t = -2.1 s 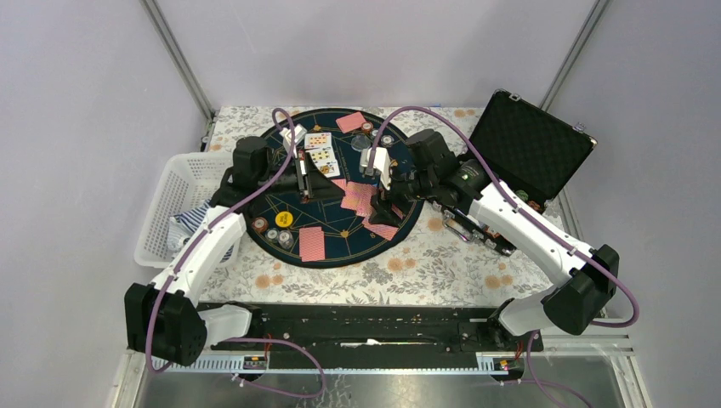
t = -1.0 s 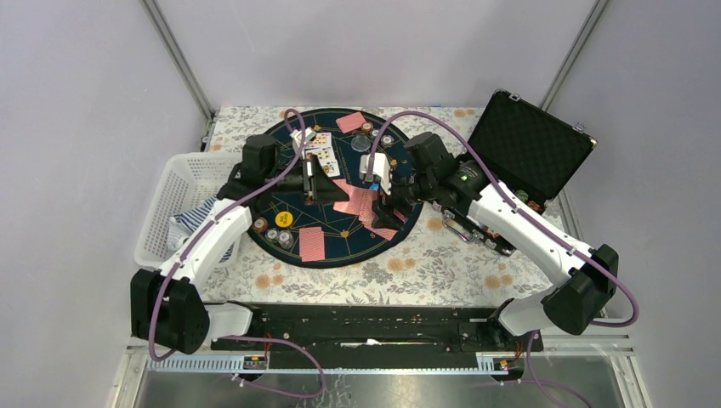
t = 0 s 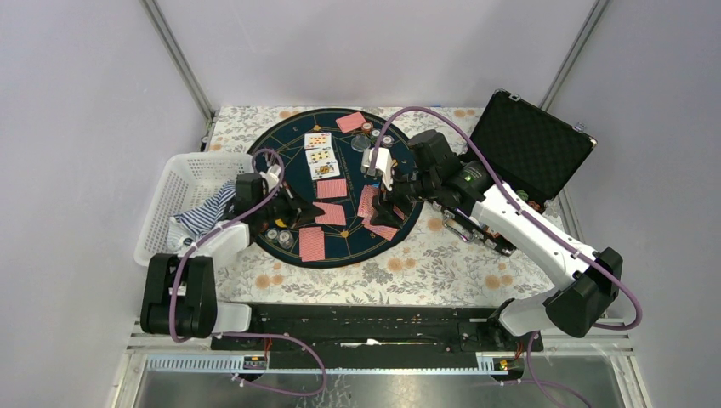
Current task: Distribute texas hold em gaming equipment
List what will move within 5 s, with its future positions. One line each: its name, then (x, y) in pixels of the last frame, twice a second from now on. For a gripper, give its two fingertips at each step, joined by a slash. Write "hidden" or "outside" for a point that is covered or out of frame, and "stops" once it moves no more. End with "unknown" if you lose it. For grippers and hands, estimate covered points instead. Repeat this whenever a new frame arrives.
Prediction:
deck of red-backed cards: (376, 204) (376, 203) (377, 204) (377, 207) (375, 208) (376, 202) (375, 205) (385, 215) (405, 229) (426, 244) (435, 248)
left gripper: (326, 211)/(323, 214) (333, 207)/(330, 212) (334, 202)/(326, 207) (340, 191)/(329, 199) (358, 189)/(351, 199) (377, 205)/(372, 212) (378, 206)/(373, 214) (372, 203)/(366, 212) (363, 198)/(354, 209) (353, 193)/(342, 206) (341, 187)/(329, 203)
right gripper: (372, 221)/(375, 200) (372, 220)/(375, 199) (372, 221)/(376, 199) (374, 224)/(378, 203) (377, 229)/(381, 207) (377, 231)/(382, 206) (376, 232)/(379, 207) (385, 239)/(389, 214) (404, 249)/(408, 225) (422, 259)/(427, 236) (435, 264)/(437, 238)

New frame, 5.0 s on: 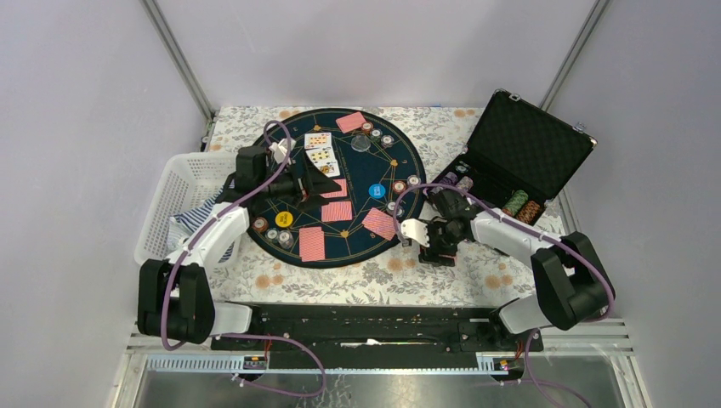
dark triangular marker with red edge: hidden hidden hidden hidden hidden (269, 156) (269, 155) (270, 155) (301, 156) (348, 166) (354, 177)
left gripper: (341, 187)/(329, 203) (338, 186)/(323, 201) (336, 183)/(318, 197) (330, 176)/(313, 190) (310, 165)/(295, 175) (285, 158)/(274, 161) (274, 154)/(265, 154) (275, 154)/(266, 154) (306, 155)/(296, 155) (354, 163)/(344, 165) (361, 172)/(349, 176)
right gripper: (435, 264)/(437, 238) (435, 265)/(436, 238) (434, 265)/(435, 236) (435, 267)/(435, 234) (437, 256)/(433, 229) (439, 240)/(428, 224) (439, 232)/(426, 222) stops

